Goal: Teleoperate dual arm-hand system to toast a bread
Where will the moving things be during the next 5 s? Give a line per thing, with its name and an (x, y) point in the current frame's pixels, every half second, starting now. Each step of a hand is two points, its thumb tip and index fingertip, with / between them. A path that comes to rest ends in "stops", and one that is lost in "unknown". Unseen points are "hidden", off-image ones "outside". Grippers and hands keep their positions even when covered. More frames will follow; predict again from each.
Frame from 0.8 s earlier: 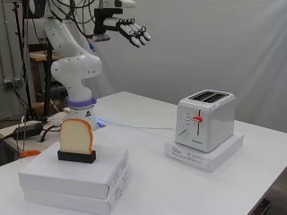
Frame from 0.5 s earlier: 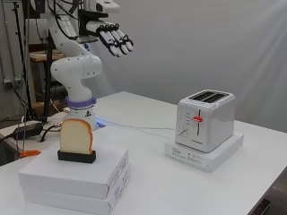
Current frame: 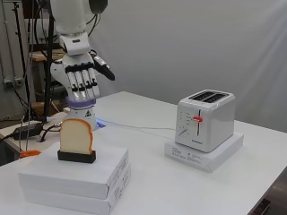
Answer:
slice of bread: (77, 138) (77, 137) (77, 136) (77, 132) (145, 68) (204, 64) (204, 77) (204, 90) (204, 98) (204, 98) (203, 104)
red toaster lever: (198, 119) (198, 119) (198, 119) (198, 119) (198, 119) (198, 119) (198, 119) (198, 119) (198, 119) (198, 119) (196, 127)
five-fingered robot hand: (113, 79)/(97, 96) (98, 96)/(86, 111) (84, 114)/(75, 126) (74, 120)/(67, 130) (140, 56)/(139, 53) (198, 61)/(210, 58) (206, 65)/(219, 63) (213, 69)/(228, 69) (207, 89)/(220, 95) (196, 113)/(211, 127) (195, 126)/(205, 149)

